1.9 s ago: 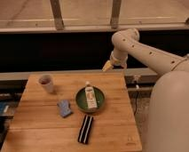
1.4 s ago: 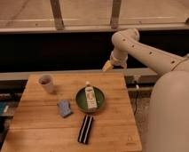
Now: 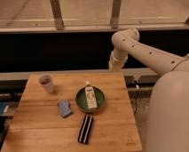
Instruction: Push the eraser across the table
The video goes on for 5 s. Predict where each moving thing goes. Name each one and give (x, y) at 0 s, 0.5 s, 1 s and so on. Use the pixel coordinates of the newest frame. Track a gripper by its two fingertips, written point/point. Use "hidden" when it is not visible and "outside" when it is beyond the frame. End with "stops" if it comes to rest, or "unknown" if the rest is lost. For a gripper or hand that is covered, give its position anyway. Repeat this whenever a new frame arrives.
robot's right gripper: (108, 72)/(116, 70) (112, 72)/(113, 71) (119, 83)/(120, 83) (115, 96)/(116, 96) (115, 97)/(116, 97) (116, 102)/(117, 102) (112, 112)/(113, 112) (105, 118)/(106, 118) (102, 120)/(103, 120) (101, 121)/(102, 121) (99, 124)/(100, 124)

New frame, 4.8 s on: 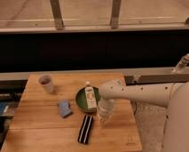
black eraser with white stripes: (86, 130) (86, 130) (84, 130) (78, 133) (76, 134) (75, 134) (73, 135) stops
robot's right gripper: (100, 123)/(101, 122) (96, 126)/(97, 125) (93, 127)/(94, 126) (84, 129)/(85, 128) (82, 129)/(83, 129) (78, 131)/(79, 130) (79, 131)/(80, 131) (77, 132)/(78, 131) (77, 132)/(78, 131) (77, 129)/(78, 128) (81, 129)/(82, 129)

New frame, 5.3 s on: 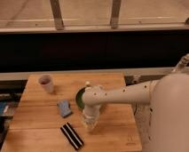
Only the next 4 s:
black eraser with white stripes: (72, 136) (72, 136) (71, 136) (69, 138) (69, 138) (69, 138) (66, 138) (63, 139) (60, 139)
robot's right gripper: (86, 130)/(87, 130) (82, 137)/(84, 136) (81, 138)/(82, 137) (78, 140)/(79, 139) (78, 140)/(79, 139) (77, 140)/(78, 139) (75, 140)/(76, 139) (72, 140)/(73, 139) (57, 144)/(58, 142)

